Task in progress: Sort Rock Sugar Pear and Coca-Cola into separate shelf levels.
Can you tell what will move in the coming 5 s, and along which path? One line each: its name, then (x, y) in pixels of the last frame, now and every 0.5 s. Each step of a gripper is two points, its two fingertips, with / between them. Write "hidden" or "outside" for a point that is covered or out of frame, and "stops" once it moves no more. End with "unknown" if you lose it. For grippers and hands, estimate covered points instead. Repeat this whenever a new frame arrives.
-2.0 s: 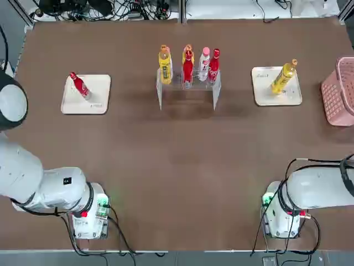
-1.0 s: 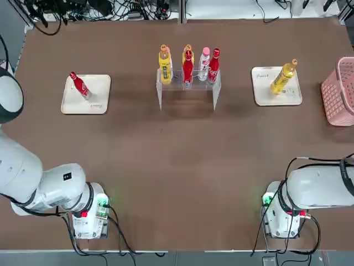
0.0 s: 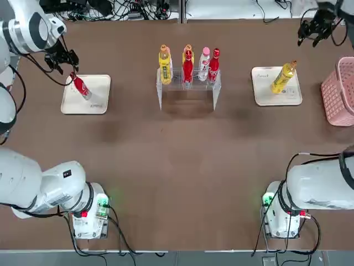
red Coca-Cola bottle: (81, 86) (81, 86) (81, 86) (81, 82) (81, 77) (85, 58) (110, 48) (131, 45) (148, 55) (161, 62) (163, 64)
yellow pear drink bottle: (284, 78) (284, 78) (284, 78) (284, 78) (284, 78) (284, 78) (284, 78) (284, 76) (283, 65) (275, 39) (241, 31)
left gripper: (62, 74)/(77, 71) (65, 78)/(78, 75) (67, 80)/(78, 77) (69, 75)/(77, 73) (70, 68)/(77, 66) (74, 46)/(83, 44) (101, 35)/(110, 33) (123, 31)/(132, 28) (140, 40)/(149, 38) (154, 49)/(163, 47) (157, 52)/(165, 50)
right gripper: (299, 45)/(314, 47) (294, 52)/(308, 54) (290, 59)/(304, 61) (289, 61)/(302, 63) (288, 63)/(301, 65) (288, 64)/(300, 66) (289, 65)/(298, 67) (289, 63)/(297, 65) (290, 49)/(297, 51) (282, 19)/(290, 20) (246, 10)/(254, 11)

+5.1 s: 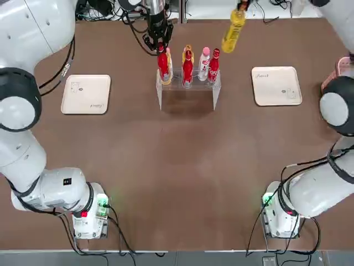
yellow pear drink bottle: (234, 29) (219, 38) (213, 48) (209, 59) (209, 63) stops
left gripper: (158, 52)/(165, 50) (159, 54)/(167, 53) (159, 55)/(168, 54) (155, 58)/(167, 52) (143, 40)/(160, 29) (114, 26)/(131, 12) (100, 23)/(116, 10) outside outside outside outside
right gripper: (238, 8)/(247, 9) (220, 21)/(228, 22) (213, 30)/(222, 31) (210, 42)/(218, 43) (210, 47)/(217, 48) (208, 41)/(222, 43) (209, 35)/(227, 39) outside outside outside outside

